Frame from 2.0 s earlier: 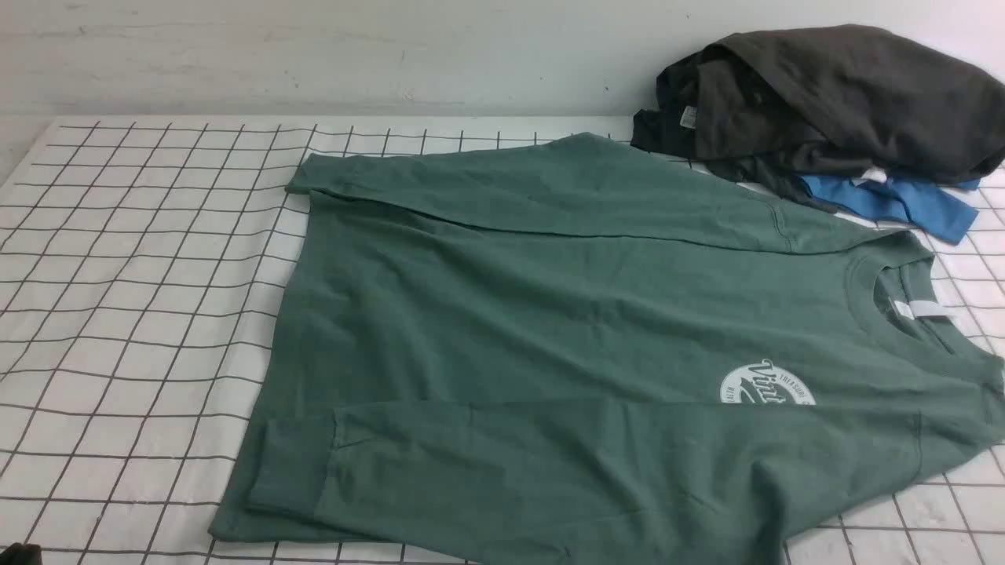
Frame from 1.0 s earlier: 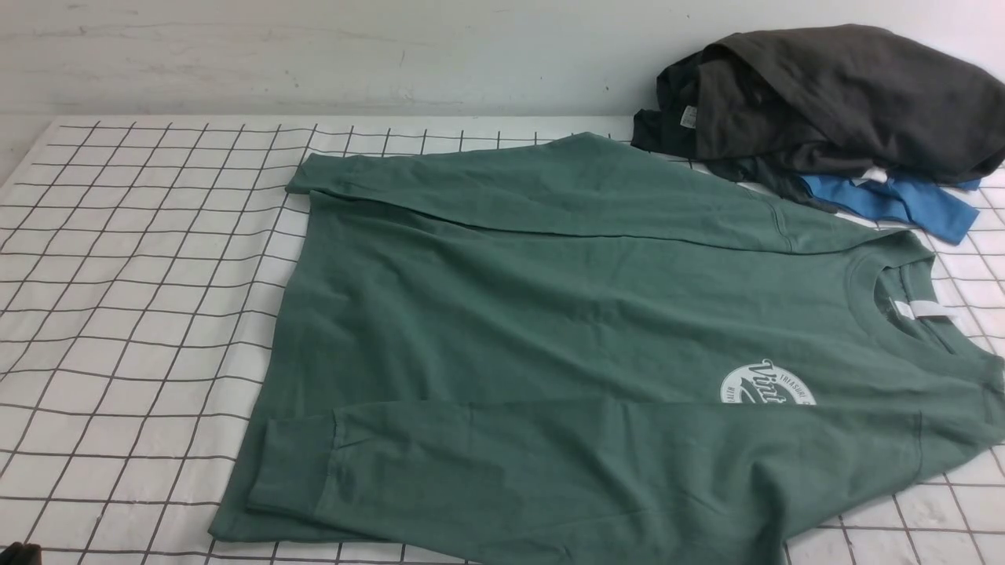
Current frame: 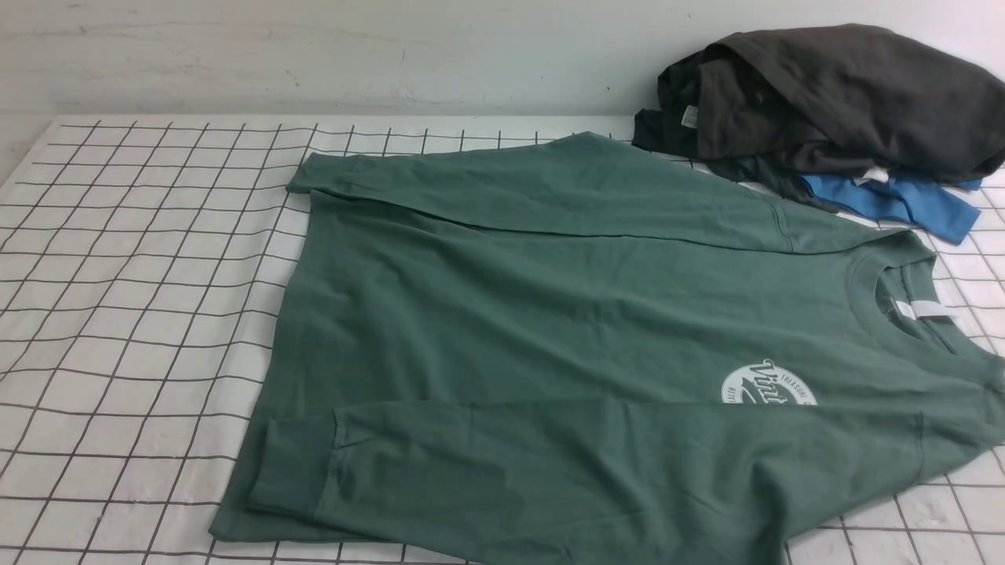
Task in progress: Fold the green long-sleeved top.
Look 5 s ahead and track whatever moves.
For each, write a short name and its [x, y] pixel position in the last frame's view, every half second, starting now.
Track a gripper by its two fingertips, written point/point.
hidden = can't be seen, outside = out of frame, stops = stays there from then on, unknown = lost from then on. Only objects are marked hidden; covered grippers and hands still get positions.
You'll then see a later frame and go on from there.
robot's left gripper: outside [106, 284]/[106, 284] [240, 428]/[286, 434] [284, 438]/[288, 438] [295, 254]/[296, 254] [298, 224]/[321, 226] [292, 175]/[333, 167] [316, 161]/[318, 160] [318, 65]/[321, 65] [305, 272]/[309, 273] [306, 256]/[311, 257]
robot's right gripper: outside outside [875, 407]/[875, 407] [862, 401]/[862, 401] [861, 396]/[862, 396] [861, 389]/[862, 389] [850, 402]/[850, 401] [850, 403]/[850, 403] [855, 418]/[856, 418] [860, 391]/[863, 390] [808, 225]/[852, 221]

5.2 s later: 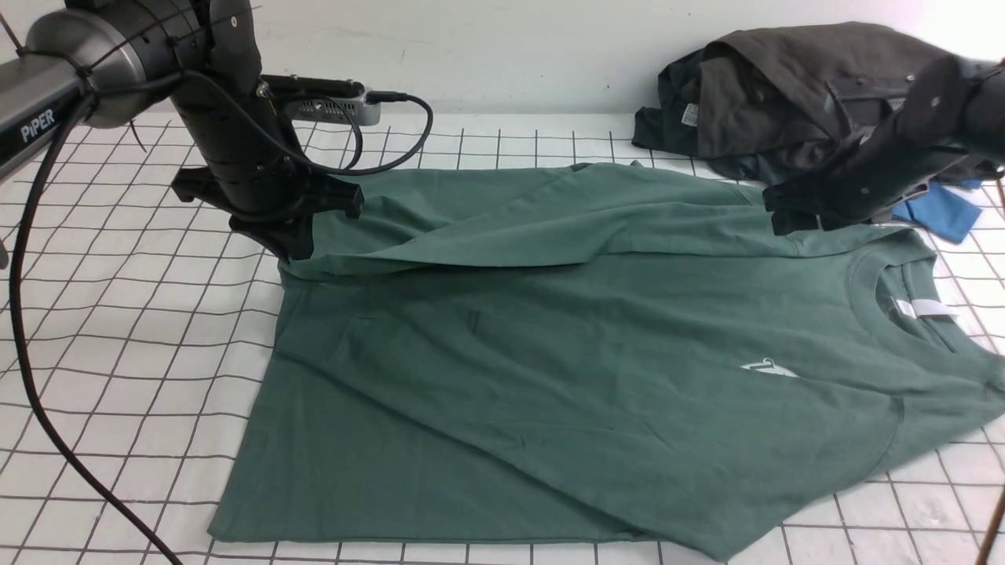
green long-sleeved top: [583, 358] [583, 359] [583, 361] [583, 361] [583, 361] [596, 354] [606, 346] [594, 344] [585, 339] [570, 281] [586, 252]
robot's left gripper: [306, 258]/[310, 258] [305, 258]/[310, 258] [289, 248]/[295, 249] [249, 232]/[306, 244] [293, 470]/[308, 526] [274, 529]/[274, 546] [244, 446]/[244, 446] [213, 420]/[213, 420] [218, 419]/[218, 419] [216, 234]/[217, 235] [302, 83]/[321, 90]
robot's right gripper: [777, 230]/[818, 225] [790, 229]/[791, 228] [816, 218]/[816, 218] [812, 193]/[831, 186] [759, 180]/[762, 179] [736, 233]/[736, 233] [801, 320]/[802, 318] [909, 487]/[916, 435] [876, 473]/[878, 456] [885, 294]/[886, 292] [793, 196]/[808, 189]

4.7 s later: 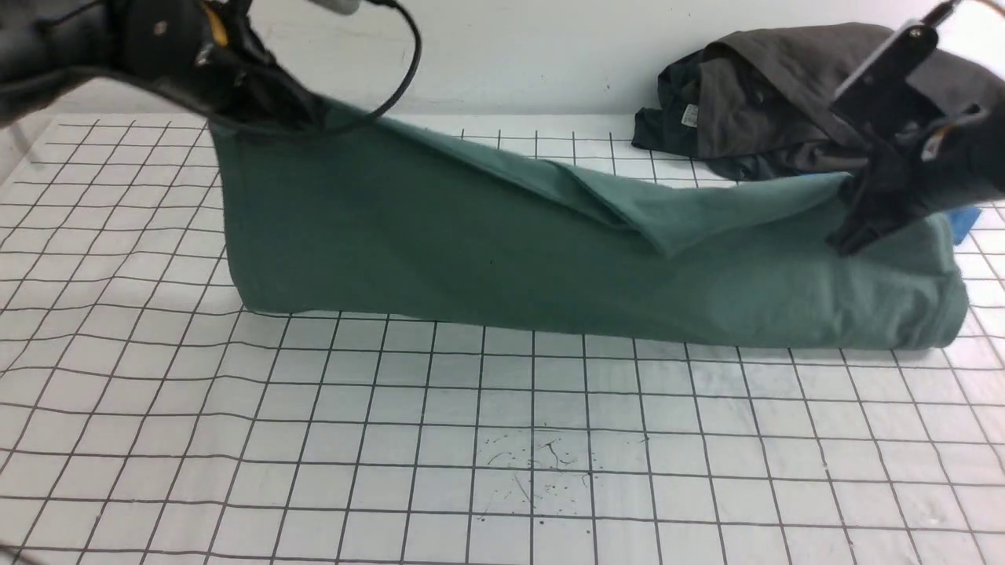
green long-sleeved top: [562, 245] [594, 254] [592, 253] [588, 249] [592, 247] [597, 245] [597, 244] [580, 248] [570, 252] stops
robot's left gripper: [272, 100]/[273, 100] [274, 93]/[322, 106] [370, 181]/[379, 184] [370, 83]/[370, 83] [244, 281]/[244, 281] [214, 373]/[214, 373] [199, 387]/[199, 387] [205, 392]/[205, 392] [206, 395]/[206, 395] [214, 373]/[214, 373] [141, 276]/[141, 276]
robot's right gripper: [851, 192]/[852, 191] [786, 188]/[818, 179] [625, 261]/[625, 261] [720, 133]/[731, 133] [905, 283]/[944, 281] [869, 290]/[920, 299] [980, 203]/[986, 202] [705, 77]/[710, 77] [434, 202]/[451, 202] [446, 207]/[468, 203] [386, 171]/[386, 171]

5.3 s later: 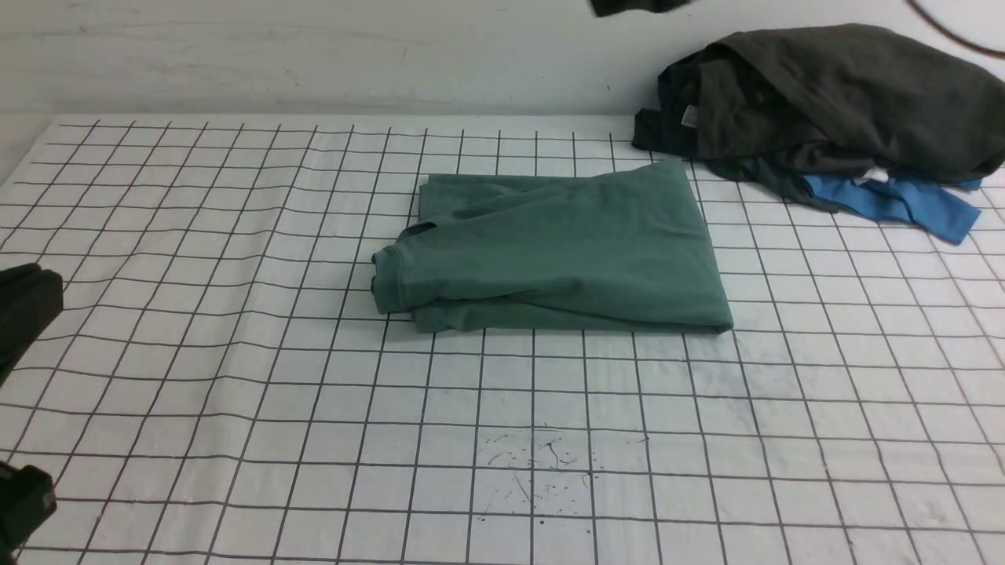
robot's left gripper: [56, 289]/[56, 289] [6, 298]/[6, 298] [6, 296]/[6, 296] [21, 313]/[21, 313] [28, 321]/[28, 321] [29, 322]/[29, 322] [29, 322]/[29, 322] outside [16, 526]/[16, 526] outside outside
robot's right gripper: outside [878, 387]/[878, 387] outside [999, 501]/[999, 501] outside outside stops

